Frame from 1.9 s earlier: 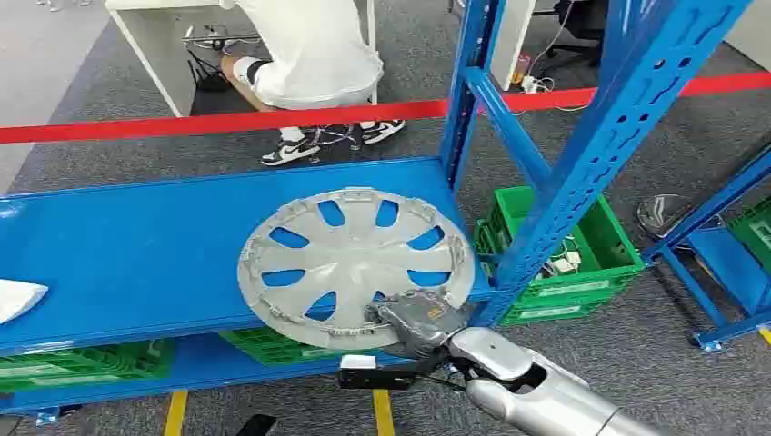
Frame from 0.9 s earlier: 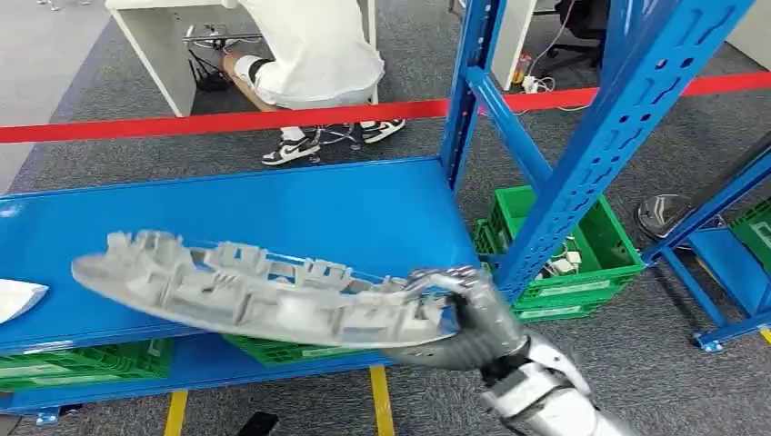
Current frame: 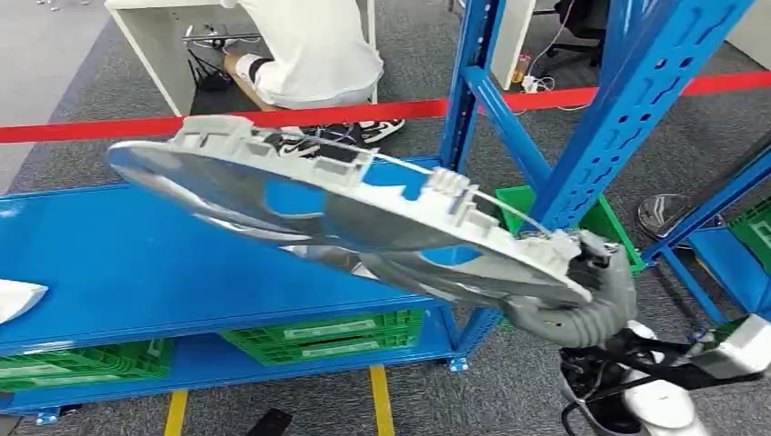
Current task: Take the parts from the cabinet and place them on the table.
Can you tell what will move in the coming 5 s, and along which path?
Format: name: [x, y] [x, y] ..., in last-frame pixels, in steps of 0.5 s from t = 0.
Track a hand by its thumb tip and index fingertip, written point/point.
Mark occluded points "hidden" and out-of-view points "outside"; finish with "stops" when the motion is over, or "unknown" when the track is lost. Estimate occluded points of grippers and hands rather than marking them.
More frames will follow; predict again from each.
silver plastic hubcap: [348, 219] [390, 206] [377, 224] [364, 242] [371, 247] [372, 252] [363, 251] [359, 254] [363, 248] [360, 254] [369, 256]
right robot hand: [506, 305]/[561, 248] [541, 300]/[601, 247] [535, 309]/[587, 253] [530, 318]/[572, 259] [524, 324]/[567, 267] [523, 327]/[565, 270] [515, 324]/[557, 269] [511, 326]/[553, 271] [510, 320]/[553, 266] [508, 325]/[551, 271] [517, 331]/[560, 276]

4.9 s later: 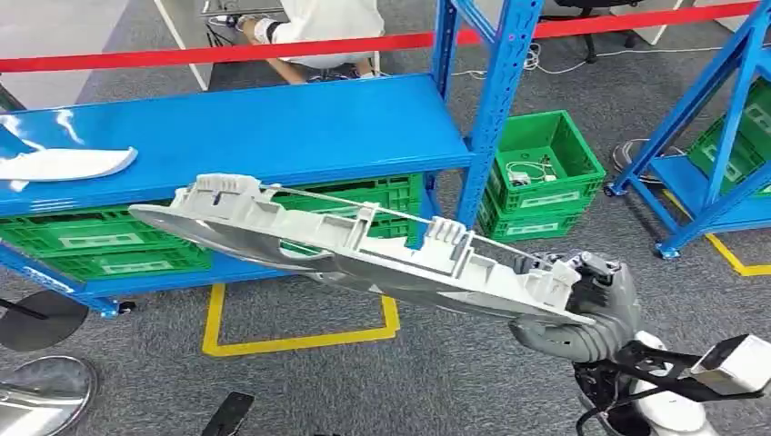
silver plastic hubcap: [363, 254] [394, 264] [453, 265] [472, 263] [463, 263] [473, 268] [489, 275] [504, 284] [495, 287] [444, 286] [460, 305]
right robot hand: [511, 326]/[554, 272] [542, 348]/[583, 293] [589, 359]/[644, 307] [604, 361]/[662, 305] [592, 363]/[643, 304] [601, 369]/[650, 309] [617, 376]/[664, 316] [632, 387]/[682, 323] [619, 384]/[658, 323] [585, 383]/[617, 318] [604, 399]/[634, 335]

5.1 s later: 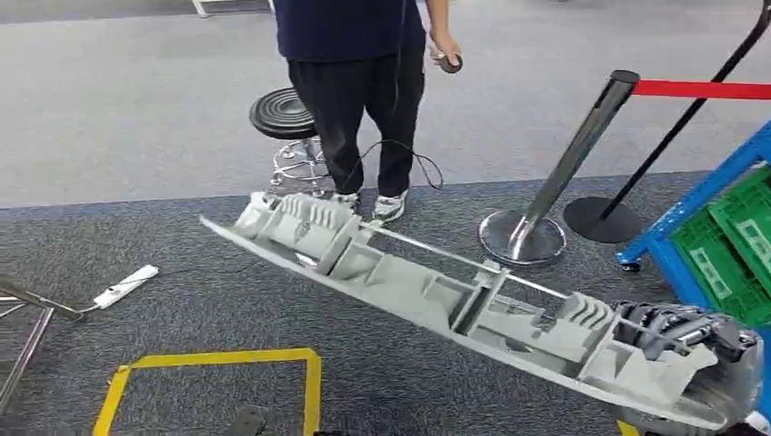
silver plastic hubcap: [466, 310] [462, 278] [472, 266] [489, 265] [505, 269] [525, 272] [539, 273] [538, 275] stops
right robot hand: [611, 403]/[641, 340] [600, 370]/[642, 308] [601, 361]/[649, 302] [613, 367]/[665, 308] [627, 375]/[678, 315] [646, 384]/[699, 322] [655, 390]/[715, 325] [649, 389]/[711, 325] [652, 390]/[712, 326] [653, 390]/[710, 327] [647, 390]/[703, 329]

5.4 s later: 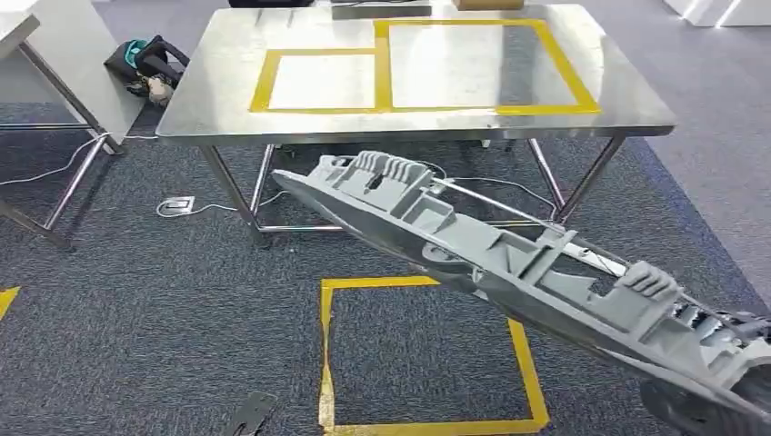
silver plastic hubcap: [529, 279] [505, 291] [518, 280] [542, 265] [546, 264] [543, 265] [543, 270] [537, 272] [531, 273] [525, 274] [520, 274]
right robot hand: [642, 390]/[696, 331] [645, 397]/[668, 333] [660, 390]/[679, 326] [681, 391]/[701, 323] [683, 391]/[703, 323] [679, 391]/[700, 323] [675, 393]/[698, 326] [671, 393]/[693, 325] [664, 391]/[686, 324] [658, 390]/[680, 322] [651, 388]/[674, 320]

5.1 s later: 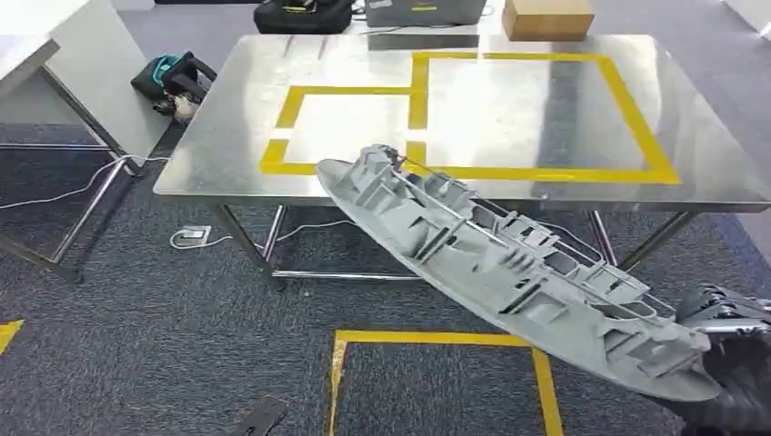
silver plastic hubcap: [519, 275] [510, 266] [501, 257] [506, 253] [545, 253] [596, 254] [638, 260] [664, 264] [664, 254] [614, 240] [569, 232]
right robot hand: [649, 388]/[672, 319] [639, 373]/[660, 309] [628, 358]/[647, 299] [623, 348]/[645, 293] [626, 337]/[666, 291] [639, 318]/[693, 288] [668, 314]/[707, 289] [705, 318]/[722, 294] [699, 305]/[702, 282] [632, 297]/[625, 268] [580, 293]/[569, 262]

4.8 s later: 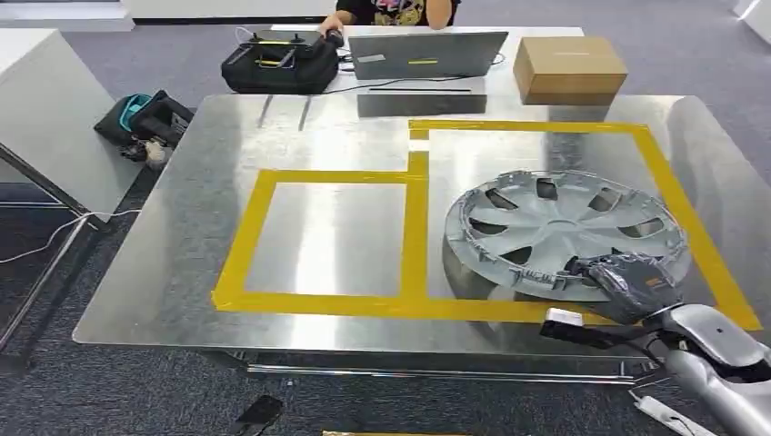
silver plastic hubcap: [567, 235] [571, 227] [574, 219] [567, 217] [552, 219] [537, 222] [531, 219] [530, 213] stops
right robot hand: [578, 296]/[567, 265] [582, 287]/[571, 258] [585, 278]/[574, 251] [578, 277]/[565, 247] [564, 280]/[548, 246] [550, 284]/[530, 244] [537, 285]/[523, 239] [524, 283]/[524, 232] [503, 301]/[529, 231] [556, 319]/[619, 245] [608, 336]/[710, 265]

